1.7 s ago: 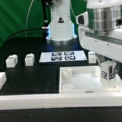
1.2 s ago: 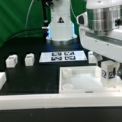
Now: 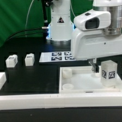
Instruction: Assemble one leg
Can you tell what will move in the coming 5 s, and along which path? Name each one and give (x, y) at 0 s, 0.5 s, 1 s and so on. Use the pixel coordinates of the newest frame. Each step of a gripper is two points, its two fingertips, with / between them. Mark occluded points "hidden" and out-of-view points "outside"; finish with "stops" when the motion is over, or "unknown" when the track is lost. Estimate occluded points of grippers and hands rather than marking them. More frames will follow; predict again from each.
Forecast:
gripper: (99, 72)/(121, 68) (105, 71)/(115, 69) (104, 70)/(115, 69) (103, 70)/(114, 71) (105, 69)/(113, 72) (106, 68)/(113, 73) (104, 67)/outside (99, 69)/outside (96, 71)/(119, 68) (100, 71)/(115, 69) (103, 70)/(114, 69)

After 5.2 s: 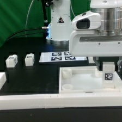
gripper: (103, 70)/(114, 70) (105, 69)/(114, 72) (107, 69)/(112, 73) (105, 67)/(115, 75) (99, 68)/(120, 75) (97, 70)/outside (97, 72)/(120, 69) (103, 71)/(114, 70) (103, 71)/(115, 71) (104, 70)/(113, 73) (107, 69)/(110, 74)

